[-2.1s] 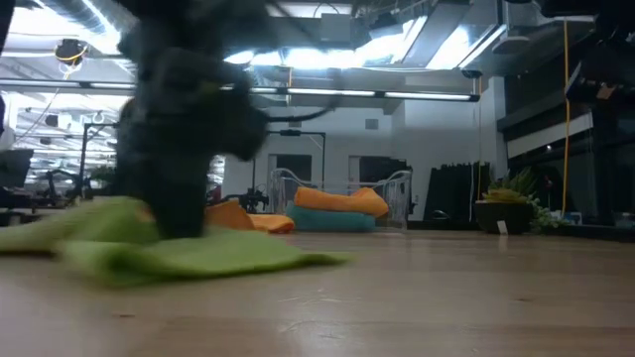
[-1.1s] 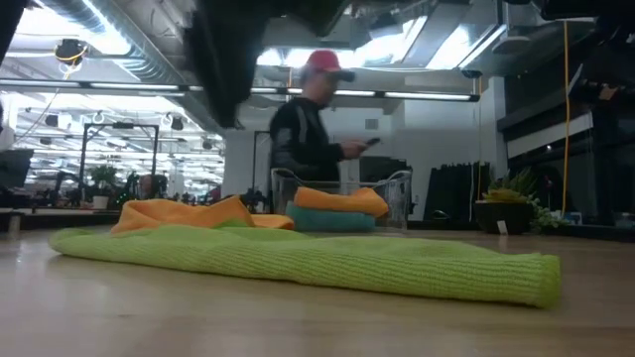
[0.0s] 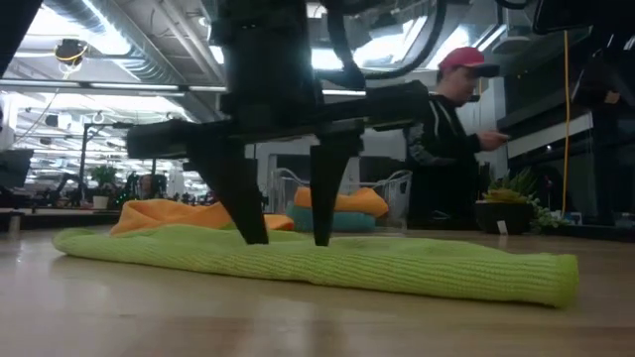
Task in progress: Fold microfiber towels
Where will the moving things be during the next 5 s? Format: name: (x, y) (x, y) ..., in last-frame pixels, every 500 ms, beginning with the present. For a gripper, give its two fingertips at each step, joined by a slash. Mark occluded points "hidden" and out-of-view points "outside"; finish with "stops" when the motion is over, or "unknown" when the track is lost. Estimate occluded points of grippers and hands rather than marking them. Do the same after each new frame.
green microfiber towel: (327, 264) (360, 263) (362, 273) (252, 266) (164, 261) (164, 261) (164, 261) (172, 262) (213, 265) (226, 264) (196, 256)
robot's left gripper: (265, 273)/(318, 270) (341, 262)/(378, 262) (252, 266)/(239, 276) (247, 193)/(211, 204) (275, 85)/(296, 74) (209, 174)/(256, 179) (204, 154)/(233, 164) (213, 167)/(252, 158) (205, 253)/(246, 250) (265, 265)/(270, 275) (207, 217)/(179, 230)

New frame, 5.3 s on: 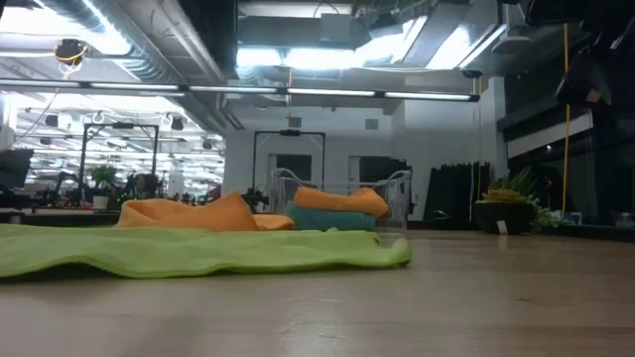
green microfiber towel: (179, 251) (179, 251) (179, 251) (177, 251) (175, 252) (174, 252) (177, 253) (243, 234) (313, 129) (345, 110) (376, 106)
robot's left gripper: (229, 68)/(224, 41) outside outside outside outside outside outside (12, 199)/(12, 199) outside outside (289, 11)/(289, 11)
robot's right gripper: outside/(633, 105) (548, 28)/(488, 88) (458, 131)/(407, 159) (421, 281)/(380, 263) (439, 308)/(400, 287) (450, 314)/(408, 292) (445, 311)/(424, 300) (490, 254)/(489, 254) outside (438, 3)/(438, 3) (472, 33)/(472, 33)

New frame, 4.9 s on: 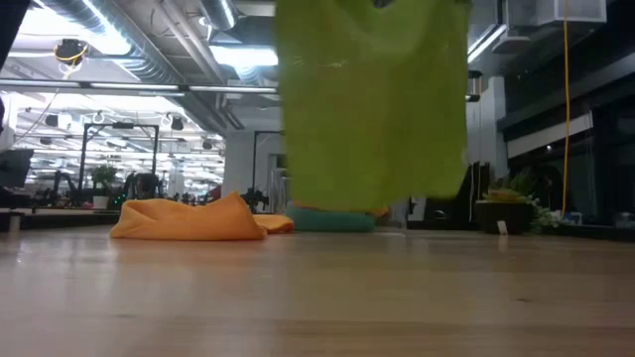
green microfiber towel: (371, 94) (397, 151) (377, 203) (399, 217) (422, 230) (422, 240) (422, 250) (410, 258) (380, 269) (350, 279) (332, 286)
robot's left gripper: outside (247, 34)/(247, 34) (266, 86)/(266, 86) (306, 155)/(306, 155) (302, 168)/(303, 168) (270, 170)/(291, 174) (202, 74)/(233, 61) outside outside outside outside
robot's right gripper: outside outside outside (589, 188)/(589, 188) (531, 191)/(530, 193) (526, 185)/(523, 193) (482, 113)/(476, 143) (404, 220)/(416, 230) (391, 264)/(401, 264) (385, 287)/(363, 288) (305, 136)/(300, 151)

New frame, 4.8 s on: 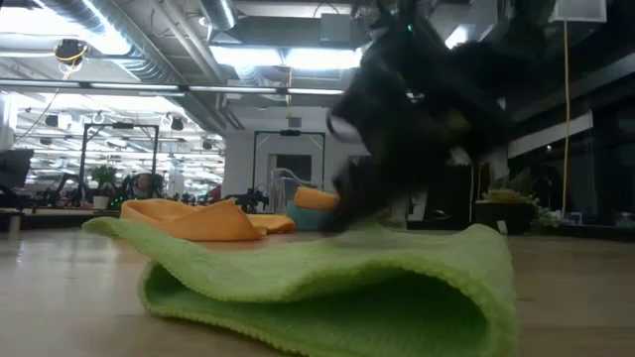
green microfiber towel: (332, 286) (332, 286) (320, 290) (339, 291) (428, 275) (446, 272) (446, 272) (446, 272) (444, 274) (440, 277) (435, 275)
robot's left gripper: outside outside outside outside outside outside (400, 56)/outside (364, 230)/(437, 267) (395, 288)/outside (410, 330)/outside (418, 305)/(419, 306)
robot's right gripper: (336, 220)/(320, 230) (338, 126)/(347, 141) (359, 247)/(374, 253) (348, 307)/(323, 298) (331, 94)/(317, 111) outside/(534, 13) outside outside/(554, 232) outside/(541, 293) outside/(539, 296) outside

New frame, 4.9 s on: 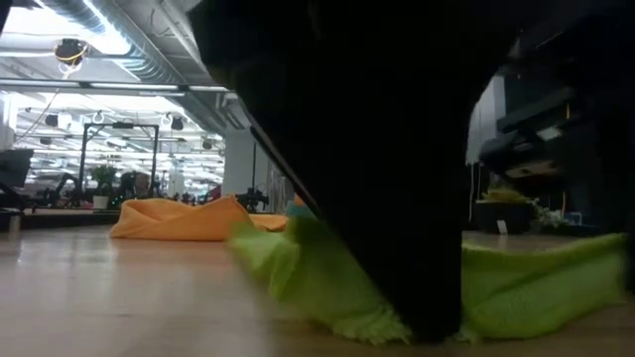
green microfiber towel: (437, 280) (429, 255) (421, 231) (420, 224) (428, 244) (432, 252) stops
robot's left gripper: (417, 337)/(418, 339) outside (349, 66)/(349, 66) (361, 152)/(361, 152) (346, 160)/(355, 164) (262, 122)/(273, 125) (277, 26)/(295, 7) (297, 33)/(318, 14) (379, 27)/outside (262, 96)/(288, 57) (247, 38)/(256, 12)
robot's right gripper: outside outside (473, 105)/(472, 106) (450, 182)/(450, 182) (442, 187)/(437, 191) (428, 151)/(424, 162) (437, 109)/(431, 130) (434, 100)/(424, 123) (578, 33)/(499, 104) (606, 110)/(521, 154) (569, 63)/(482, 118)

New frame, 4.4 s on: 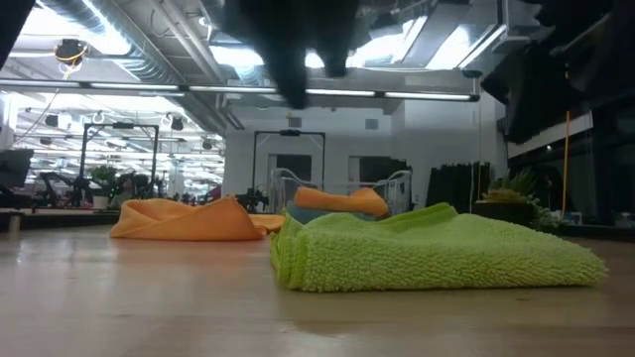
green microfiber towel: (432, 252) (432, 252) (432, 252) (432, 252) (432, 252) (432, 252) (432, 252) (424, 250) (444, 220) (458, 186) (453, 163)
robot's left gripper: (297, 103)/(332, 71) (194, 51)/(180, 22) (240, 8)/outside (313, 26)/outside (357, 106)/(387, 57) (351, 209)/(373, 207) (342, 277)/(360, 297) (315, 308)/(326, 331) (343, 280)/(344, 281) outside (412, 63)/(412, 63)
robot's right gripper: (606, 98)/(519, 144) (561, 54)/(483, 115) (619, 80)/(501, 124) (613, 73)/(498, 122) outside/(518, 171) (623, 257)/(509, 239) (625, 319)/(512, 284) (596, 313)/(523, 289) (631, 287)/(623, 286) outside outside

